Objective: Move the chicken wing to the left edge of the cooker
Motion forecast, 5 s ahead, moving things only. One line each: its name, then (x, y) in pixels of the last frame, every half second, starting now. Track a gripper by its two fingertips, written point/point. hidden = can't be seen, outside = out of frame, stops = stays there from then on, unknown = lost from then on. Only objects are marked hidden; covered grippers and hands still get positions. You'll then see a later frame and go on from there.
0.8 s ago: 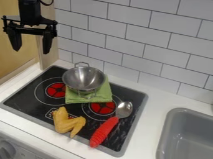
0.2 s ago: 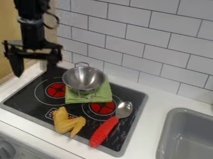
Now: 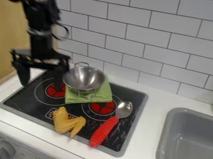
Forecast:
yellow chicken wing: (68, 122) (68, 122) (68, 122) (67, 123) (61, 127) (46, 116) (31, 99) (27, 92) stops
black robot gripper: (25, 86)/(58, 90) (33, 101)/(65, 104) (39, 113)/(72, 113) (43, 119)/(74, 116) (43, 119)/(66, 117) (30, 105)/(51, 105) (17, 89)/(37, 89) (13, 84)/(32, 84) (12, 85)/(33, 85) (8, 82)/(35, 82) (2, 61)/(32, 62)

